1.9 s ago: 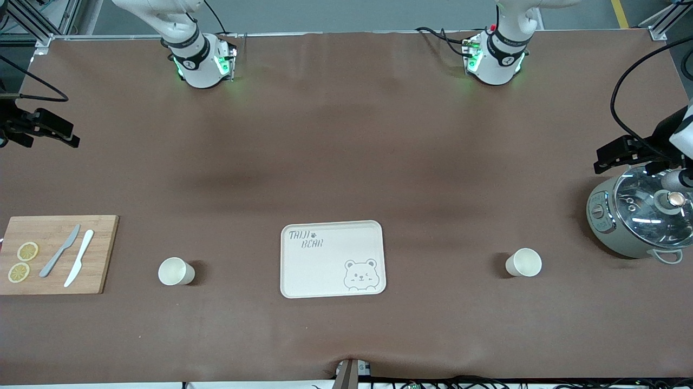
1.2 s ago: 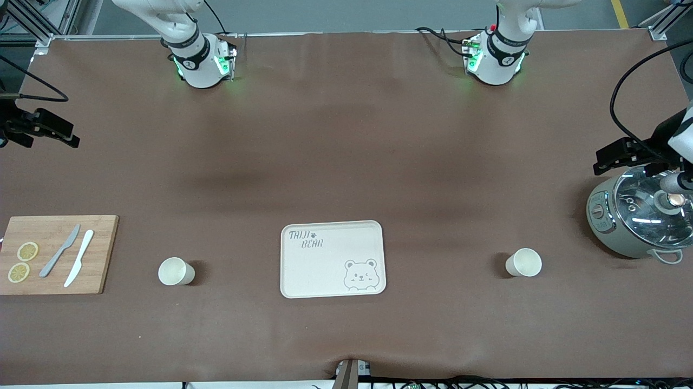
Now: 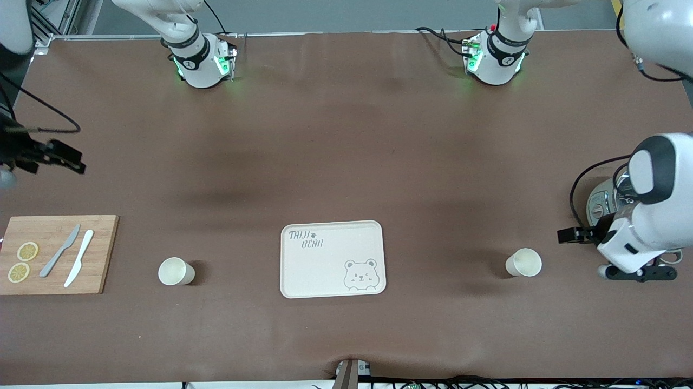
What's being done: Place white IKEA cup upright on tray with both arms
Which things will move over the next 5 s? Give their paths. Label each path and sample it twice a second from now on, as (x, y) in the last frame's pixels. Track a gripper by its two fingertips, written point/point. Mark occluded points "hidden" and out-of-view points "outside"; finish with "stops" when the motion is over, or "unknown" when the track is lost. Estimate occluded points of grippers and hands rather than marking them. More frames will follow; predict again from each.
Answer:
white cup: (523, 263) (523, 263) (523, 263) (523, 262) (523, 261) (516, 264) (480, 261) (422, 249) (378, 237) (366, 235) (366, 235)
robot's left gripper: (559, 241)/(597, 240) (538, 257)/(572, 257) (525, 263)/(556, 263) (525, 261)/(543, 261) (532, 262)/(533, 262) (529, 266)/(530, 266) (497, 264)/(498, 263) (429, 247)/(431, 247) (386, 233)/(387, 233) (374, 230)/(375, 230) (370, 232)/(377, 229)
robot's right gripper: (41, 171)/(83, 171) (71, 220)/(109, 220) (91, 244)/(123, 246) (108, 252)/(138, 255) (120, 263)/(149, 266) (133, 264)/(160, 266) (139, 268)/(167, 270) (145, 270)/(172, 272) (145, 271)/(173, 273) (148, 270)/(175, 272) (154, 271)/(174, 272)

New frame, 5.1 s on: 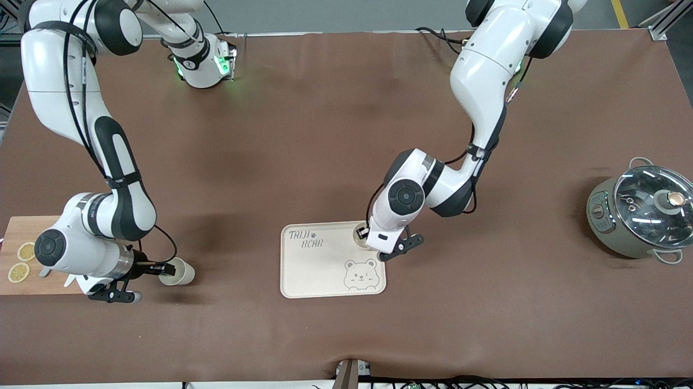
white cup: (177, 271) (174, 271) (173, 271) (180, 269) (206, 267) (247, 260) (277, 254) (286, 254) (295, 255) (302, 255) (302, 255)
robot's left gripper: (369, 233)/(378, 228) (365, 241)/(392, 228) (374, 242)/(404, 231) (422, 248)/(456, 241) (481, 247)/(519, 244) (539, 231)/(580, 232) (574, 199)/(618, 199) (584, 166)/(630, 166) (586, 148)/(632, 148) stops
robot's right gripper: (154, 271)/(174, 272) (161, 272)/(169, 272) (165, 272)/(166, 272) (173, 269)/(174, 269) (197, 265)/(198, 265) (240, 256)/(241, 256) (274, 250)/(274, 250) (290, 251)/(290, 252) (295, 251)/(296, 252) (288, 247)/(303, 257) (266, 227)/(294, 242)

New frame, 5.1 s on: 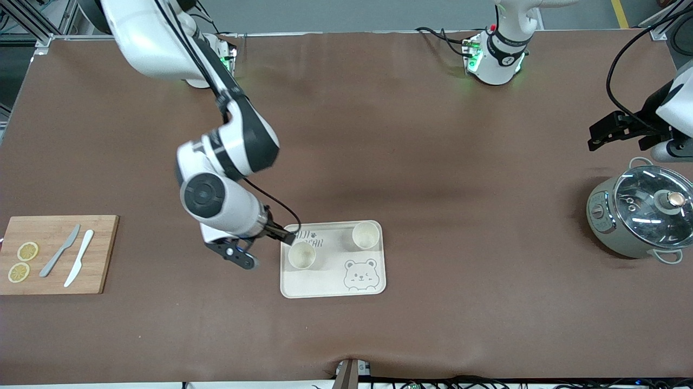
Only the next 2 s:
robot's right gripper: (259, 222)/(288, 237) (184, 143)/(223, 154) (64, 98)/(108, 102) (25, 119)/(69, 123) (29, 127)/(72, 129)

